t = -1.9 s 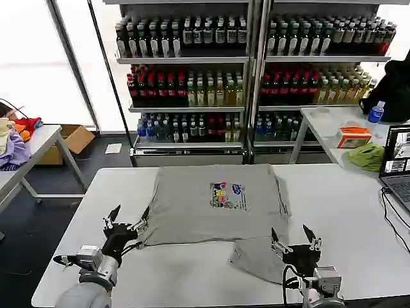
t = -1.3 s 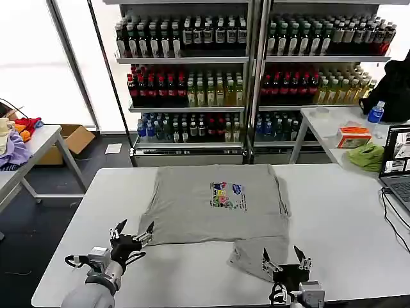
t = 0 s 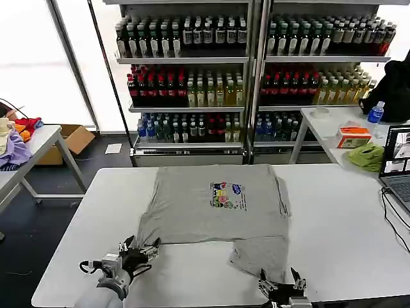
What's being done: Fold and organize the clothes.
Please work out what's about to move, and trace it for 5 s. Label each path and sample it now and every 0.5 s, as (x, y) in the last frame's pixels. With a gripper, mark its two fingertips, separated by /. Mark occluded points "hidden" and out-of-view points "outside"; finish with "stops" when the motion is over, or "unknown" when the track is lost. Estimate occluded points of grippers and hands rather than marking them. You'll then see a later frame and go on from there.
gray printed T-shirt: (220, 212) (220, 212) (218, 211) (216, 206) (216, 197) (215, 193) stops
robot's left gripper: (140, 235)/(155, 236) (147, 240)/(147, 240) (147, 242)/(147, 242) (148, 231)/(148, 231) (148, 206)/(148, 206) (155, 192)/(155, 192) (159, 186)/(159, 186) (148, 187)/(167, 186) (142, 190)/(161, 189) (140, 197)/(160, 196) (136, 200)/(156, 200)
robot's right gripper: (264, 270)/(288, 268) (273, 271)/(273, 271) (273, 264)/(273, 264) (278, 238)/(278, 238) (283, 205)/(283, 205) (275, 184)/(275, 184) (266, 172)/(266, 172) (253, 176)/(273, 173) (256, 176)/(276, 177) (270, 187)/(292, 188) (280, 203)/(302, 204)

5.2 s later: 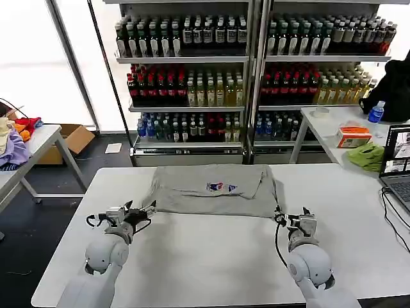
gray printed T-shirt: (213, 190) (213, 190) (213, 190) (213, 191) (215, 193) (217, 193) (223, 207) (227, 221) (230, 234) (231, 239) (231, 239)
robot's left gripper: (135, 200)/(155, 199) (135, 200)/(155, 199) (145, 203)/(148, 203) (148, 207)/(149, 207) (146, 208)/(146, 208) (146, 205)/(146, 205) (144, 216)/(145, 216) (144, 245)/(144, 245) (135, 263)/(160, 266) (135, 262)/(161, 265) (126, 230)/(153, 233)
robot's right gripper: (280, 206)/(302, 207) (275, 208)/(297, 209) (278, 213)/(287, 214) (280, 219)/(280, 219) (285, 221)/(285, 221) (290, 215)/(290, 215) (302, 228)/(302, 228) (314, 251)/(314, 251) (302, 269)/(330, 268) (311, 256)/(341, 258) (325, 212)/(355, 215)

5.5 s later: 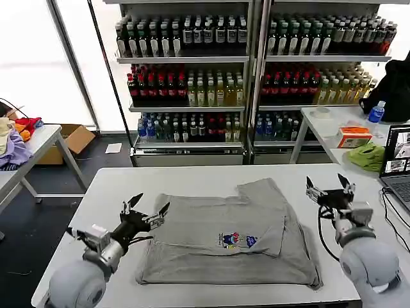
robot's left gripper: (144, 196)/(167, 204) (159, 180)/(178, 187) (158, 181)/(176, 186) (155, 186)/(172, 191) (155, 190)/(172, 194) (163, 193)/(163, 194) (165, 198)/(165, 198) (166, 198)/(166, 198) (164, 192)/(164, 192) (161, 191)/(161, 191) (159, 200)/(160, 200)
robot's right gripper: (306, 172)/(331, 168) (287, 165)/(308, 160) (275, 169)/(294, 167) (264, 174)/(282, 171) (261, 179)/(279, 177) (261, 184)/(278, 182) (271, 187)/(271, 187) (270, 187)/(270, 187) (273, 177)/(273, 177) (278, 174)/(278, 174) (288, 190)/(288, 190)

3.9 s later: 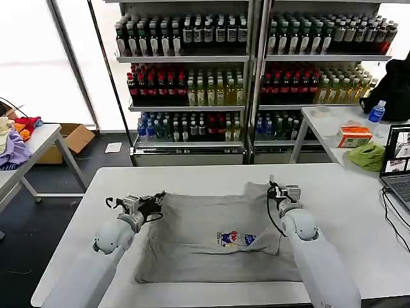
gray printed T-shirt: (229, 238) (229, 240) (229, 242) (229, 249) (230, 254) (231, 255) (231, 255) (231, 255) (230, 255) stops
robot's left gripper: (164, 193)/(164, 193) (162, 190)/(162, 190) (159, 198)/(159, 198) (163, 212)/(164, 212) (165, 231)/(166, 231) (156, 232)/(176, 240) (150, 222)/(171, 229) (150, 232)/(171, 236) (153, 240)/(165, 241) (158, 245)/(158, 245) (155, 243)/(155, 243)
robot's right gripper: (272, 179)/(272, 179) (277, 173)/(277, 173) (285, 185)/(285, 185) (301, 213)/(301, 213) (305, 233)/(305, 233) (292, 245)/(316, 245) (303, 232)/(329, 233) (303, 212)/(330, 214) (304, 207)/(331, 208) (304, 205)/(331, 206) (304, 203)/(332, 205)

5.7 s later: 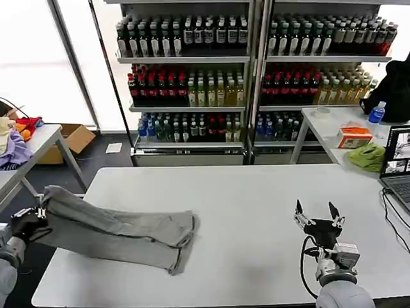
gray printed T-shirt: (117, 235) (133, 239) (146, 240) (148, 240) stops
robot's left gripper: (53, 203)/(53, 203) (82, 198)/(82, 198) (140, 214)/(140, 214) (167, 221)/(167, 221) (166, 223)/(186, 229) (185, 225)/(205, 228) (146, 202)/(165, 200) (121, 209)/(141, 207) (113, 217)/(134, 217) (124, 225)/(125, 225) (126, 228)/(126, 228)
robot's right gripper: (301, 199)/(328, 201) (308, 202)/(336, 205) (313, 209)/(342, 213) (315, 215)/(344, 219) (314, 216)/(342, 220) (312, 213)/(341, 217) (305, 209)/(332, 211) stops

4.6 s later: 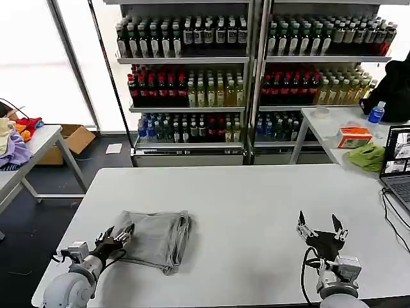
gray printed T-shirt: (150, 240) (150, 240) (106, 232) (79, 224) (113, 217) (158, 231) (169, 234) (176, 236) stops
robot's left gripper: (125, 226)/(125, 226) (125, 227)/(125, 227) (94, 216)/(94, 216) (43, 194)/(43, 194) (119, 197)/(119, 197) (177, 213)/(198, 220) (199, 206)/(221, 210) (172, 201)/(193, 204) (149, 204)/(171, 206) (138, 204)/(160, 205) (132, 202)/(154, 201)
robot's right gripper: (304, 210)/(331, 213) (304, 209)/(331, 212) (302, 207)/(329, 209) (300, 206)/(326, 209) (305, 212)/(331, 215) (301, 215)/(328, 218) (287, 215)/(313, 217) (252, 213)/(274, 215) (223, 217)/(242, 220) (207, 218)/(225, 222) (211, 222)/(211, 222)

